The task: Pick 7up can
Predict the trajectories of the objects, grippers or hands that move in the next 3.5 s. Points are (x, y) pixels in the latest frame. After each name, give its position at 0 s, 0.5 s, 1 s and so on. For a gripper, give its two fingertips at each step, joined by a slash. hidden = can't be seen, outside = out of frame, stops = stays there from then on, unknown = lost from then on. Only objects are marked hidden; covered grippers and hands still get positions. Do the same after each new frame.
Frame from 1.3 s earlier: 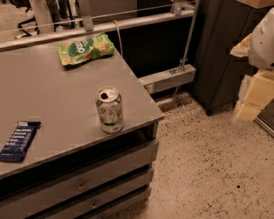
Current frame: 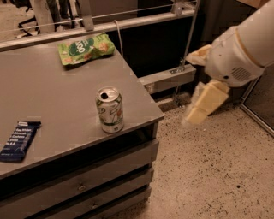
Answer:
robot gripper with yellow fingers: (187, 58)/(184, 124) (159, 74)/(153, 137) (131, 90)/(123, 150) (120, 92)/(113, 149) (118, 91)/(112, 150) (109, 92)/(105, 141) (101, 94)/(98, 133) (96, 92)/(94, 122)

